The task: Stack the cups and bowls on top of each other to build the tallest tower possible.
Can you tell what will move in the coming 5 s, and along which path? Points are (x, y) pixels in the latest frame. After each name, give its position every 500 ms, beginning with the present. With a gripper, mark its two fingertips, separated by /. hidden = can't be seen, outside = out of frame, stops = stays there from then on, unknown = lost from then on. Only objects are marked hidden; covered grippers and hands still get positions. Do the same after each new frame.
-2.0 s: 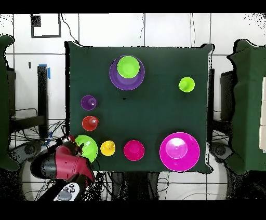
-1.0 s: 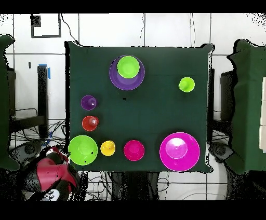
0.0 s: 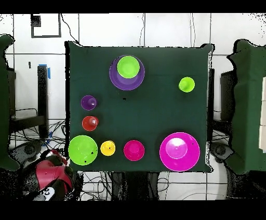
gripper: (64, 149)/(69, 155) (69, 145)/(75, 151) (71, 145)/(76, 151) (63, 148)/(69, 153) (55, 150)/(61, 155) (56, 146)/(61, 152) (68, 135)/(73, 141) (77, 132)/(82, 138) (78, 133)/(83, 139) (80, 134)/(86, 140) (82, 132)/(88, 137)

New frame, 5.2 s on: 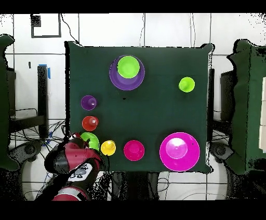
large green bowl: (84, 147) (87, 152) (89, 152) (89, 152) (89, 152) (89, 152) (89, 152) (90, 153) (90, 154) (92, 157) (93, 158)
yellow cup: (108, 148) (109, 148) (111, 148) (111, 148) (111, 148) (111, 148) (111, 148) (111, 148) (111, 149) (113, 151) (114, 151)
gripper: (83, 133)/(88, 138) (82, 134)/(88, 139) (74, 134)/(80, 139) (69, 134)/(75, 140) (71, 135)/(77, 141) (74, 138)/(80, 143) (77, 139)/(82, 144) (80, 140)/(85, 146) (83, 140)/(88, 146) (85, 142)/(90, 147) (88, 143)/(90, 145)

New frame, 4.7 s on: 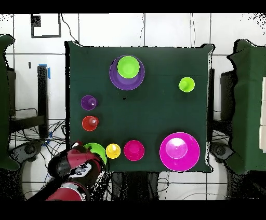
large green bowl: (92, 158) (93, 158) (93, 159) (87, 161) (82, 161) (76, 158) (70, 148) (72, 133) (78, 120) (84, 112) (86, 109)
gripper: (87, 143)/(90, 146) (88, 143)/(90, 146) (85, 147)/(85, 148) (78, 150)/(78, 150) (72, 150)/(72, 150) (69, 147)/(69, 147) (61, 138)/(61, 138) (62, 117)/(62, 117) (75, 101)/(75, 101) (79, 98)/(79, 98) (77, 99)/(77, 99)

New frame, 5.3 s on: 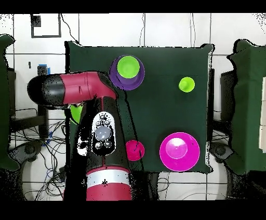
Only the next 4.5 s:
large green bowl: (86, 108) (97, 101) (108, 96) (111, 90) (110, 87) (114, 83) (119, 76) (123, 67) (126, 64) (129, 61)
gripper: (78, 98)/(78, 98) (87, 90)/(87, 90) (97, 85)/(97, 85) (100, 80)/(100, 80) (97, 77)/(97, 77) (99, 74)/(99, 74) (103, 67)/(103, 67) (107, 59)/(107, 59) (109, 55)/(109, 55) (110, 52)/(110, 52)

